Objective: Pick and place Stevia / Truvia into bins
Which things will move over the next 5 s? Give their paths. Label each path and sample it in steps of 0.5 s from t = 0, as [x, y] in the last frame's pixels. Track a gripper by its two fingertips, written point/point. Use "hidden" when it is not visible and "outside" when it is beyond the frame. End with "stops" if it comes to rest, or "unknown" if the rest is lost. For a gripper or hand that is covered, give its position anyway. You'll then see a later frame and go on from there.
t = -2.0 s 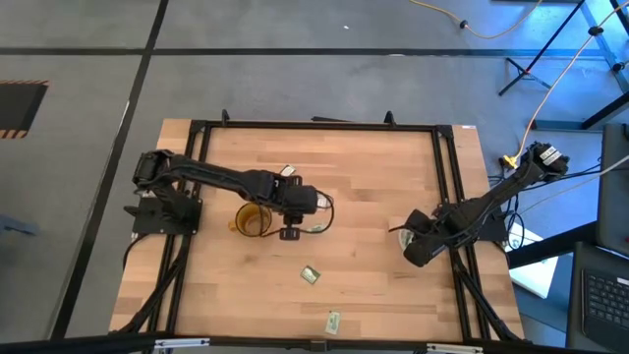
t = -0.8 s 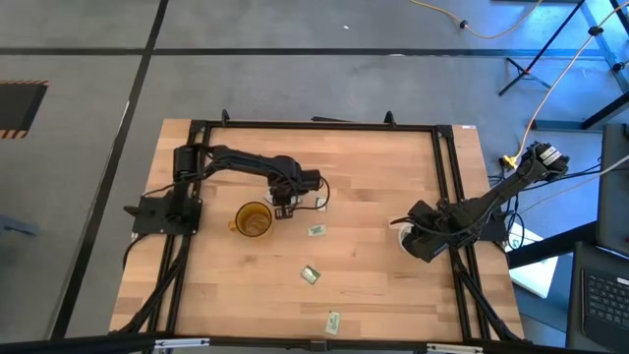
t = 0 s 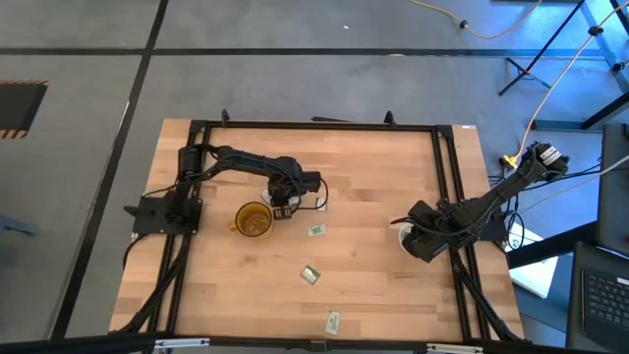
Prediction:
green sweetener packet: [267, 197] [266, 196] [266, 196] [266, 196] [267, 197] hidden hidden hidden [354, 262] [355, 260] [365, 253]
robot's left gripper: [274, 197]/[275, 202] [275, 191]/[276, 196] [268, 190]/[270, 195] [267, 196]/[269, 201] [267, 198]/[268, 200] [279, 196]/[279, 196] [325, 234]/[325, 234] [342, 265]/[342, 266] [351, 264]/[351, 264] [353, 259]/[352, 260] [338, 253]/[333, 257]
robot's right gripper: [413, 228]/[417, 223] [413, 229]/[417, 224] [413, 229]/[417, 224] [413, 229]/[417, 224] [413, 229]/[417, 224] [412, 229]/[417, 224] [391, 238]/[392, 230] [367, 254]/[365, 245] [359, 267]/[357, 258] [358, 264]/[357, 262] [369, 255]/[369, 255]

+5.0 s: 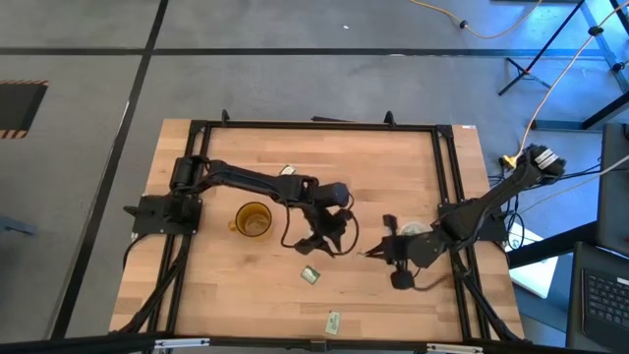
green sweetener packet: [363, 254] [402, 242] [408, 239] [408, 238] [407, 238] [407, 237] hidden [415, 245] [415, 245] [415, 245] hidden
green sweetener packet: [310, 274] [310, 274] [310, 274] [310, 274] [310, 274] [315, 270] [341, 246] [360, 233] [367, 225] [369, 224] [399, 232]
robot's left gripper: [340, 253]/[334, 258] [314, 257]/[310, 261] [310, 263]/[306, 267] [311, 266]/[308, 270] [309, 267]/[306, 271] [307, 269]/[307, 269] [329, 237]/[329, 237] [356, 227]/[356, 227] [361, 219]/[361, 219] [361, 220]/[361, 223] [346, 260]/[342, 267]
robot's right gripper: [367, 257]/[367, 256] [414, 243]/[414, 242] [414, 244]/[414, 244] [412, 246]/[413, 244] [412, 244]/[415, 239] [405, 238]/[408, 233] [380, 241]/[382, 236] [372, 228]/[374, 223] [370, 229]/[372, 224] [372, 228]/[372, 227] [402, 234]/[402, 234]

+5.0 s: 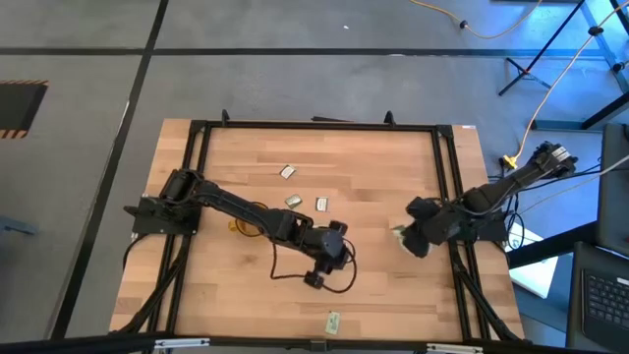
green sweetener packet: [399, 232] [410, 240] [410, 239] [409, 238] [409, 237] [409, 237] [409, 237] [409, 237] hidden [413, 239] [413, 239]
green sweetener packet: [332, 323] [332, 323] [332, 323] [332, 323] [332, 323] [332, 323] [334, 323] [332, 317] [355, 256] [365, 228] [369, 221]
robot's left gripper: [346, 260]/[342, 267] [340, 279]/[336, 285] [337, 286]/[332, 292] [337, 295]/[332, 301] [340, 310]/[334, 316] [338, 313]/[333, 318] [336, 313]/[332, 317] [335, 309]/[335, 309] [356, 246]/[356, 247] [364, 214]/[364, 215] [368, 213]/[368, 214]
robot's right gripper: [402, 234]/[402, 234] [418, 242]/[418, 241] [418, 243]/[418, 242] [417, 245]/[418, 244] [417, 245]/[420, 240] [416, 245]/[420, 241] [416, 245]/[420, 240] [415, 244]/[419, 240] [391, 236]/[394, 230] [376, 222]/[378, 216] [374, 217]/[377, 212]

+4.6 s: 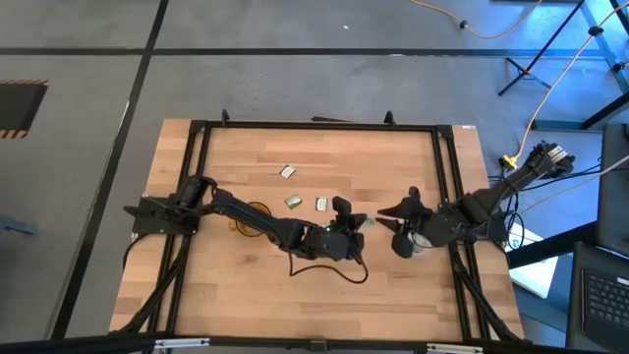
green sweetener packet: [367, 222] [370, 220] [372, 218] [375, 216] [399, 231] [409, 239] hidden hidden hidden hidden [418, 242]
green sweetener packet: [316, 230] [316, 230] [316, 230] [316, 230] hidden hidden hidden hidden hidden hidden [369, 220]
robot's left gripper: [366, 215]/[366, 215] [368, 213]/[368, 214] [369, 211]/[369, 212] [366, 209]/[367, 213] [341, 233]/[340, 239] [319, 235]/[318, 240] [314, 228]/[314, 233] [312, 230]/[312, 231] [337, 234]/[337, 234] [367, 227]/[367, 228] [367, 221]/[367, 221]
robot's right gripper: [376, 220]/[378, 213] [374, 219]/[377, 214] [375, 223]/[377, 218] [378, 221]/[378, 221] [408, 237]/[408, 237] [416, 246]/[416, 246] [417, 246]/[419, 243] [406, 240]/[409, 235] [383, 239]/[384, 233] [375, 230]/[377, 225] [371, 224]/[373, 219]

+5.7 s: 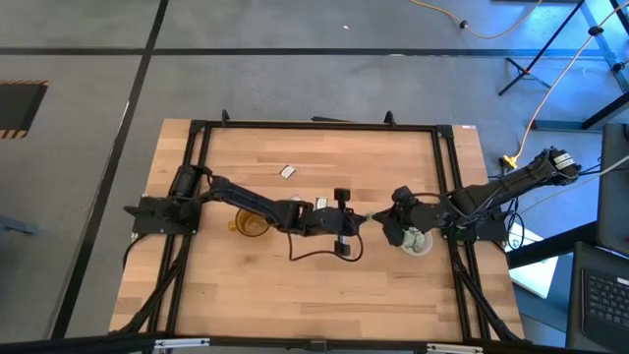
green sweetener packet: [369, 217] [374, 217] [401, 236] [404, 236] [407, 237] [408, 237] [408, 237] [408, 237] hidden hidden hidden
white and green sweetener packet: [321, 204] [321, 204] hidden hidden [321, 204] [321, 204] [321, 204] [321, 205] [342, 214] [363, 222] [368, 222]
robot's left gripper: [366, 218]/[366, 218] [351, 215]/[351, 223] [331, 207]/[330, 214] [326, 202]/[326, 208] [318, 204]/[318, 210] [322, 203]/[322, 209] [321, 205]/[321, 209] [321, 207]/[321, 207] [335, 214]/[335, 215] [362, 229]/[362, 229] [366, 227]/[366, 227]
robot's right gripper: [373, 217]/[373, 217] [378, 218]/[378, 218] [406, 237]/[406, 237] [422, 235]/[422, 235] [421, 236]/[422, 235] [418, 235]/[423, 231] [416, 232]/[422, 228] [413, 227]/[418, 222] [400, 223]/[405, 218] [381, 221]/[385, 216] [374, 221]/[377, 216]

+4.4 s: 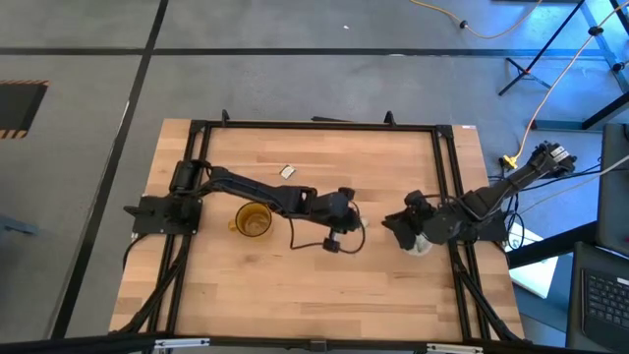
white and green sweetener packet: [362, 222] [367, 222] [371, 222] [372, 224] [393, 230] [408, 237] stops
robot's left gripper: [359, 225]/[359, 225] [365, 227]/[365, 227] [369, 225]/[369, 225] [367, 225]/[366, 228] [318, 209]/[317, 217] [306, 205]/[306, 212] [300, 205]/[300, 212] [294, 199]/[294, 205] [292, 201]/[292, 206] [293, 204]/[293, 205] [295, 209]/[295, 209]
robot's right gripper: [382, 224]/[386, 219] [375, 220]/[378, 215] [371, 226]/[373, 220] [372, 225]/[372, 225] [393, 225]/[393, 225] [412, 236]/[412, 236] [415, 237]/[416, 236] [410, 234]/[414, 230] [405, 230]/[409, 225] stops

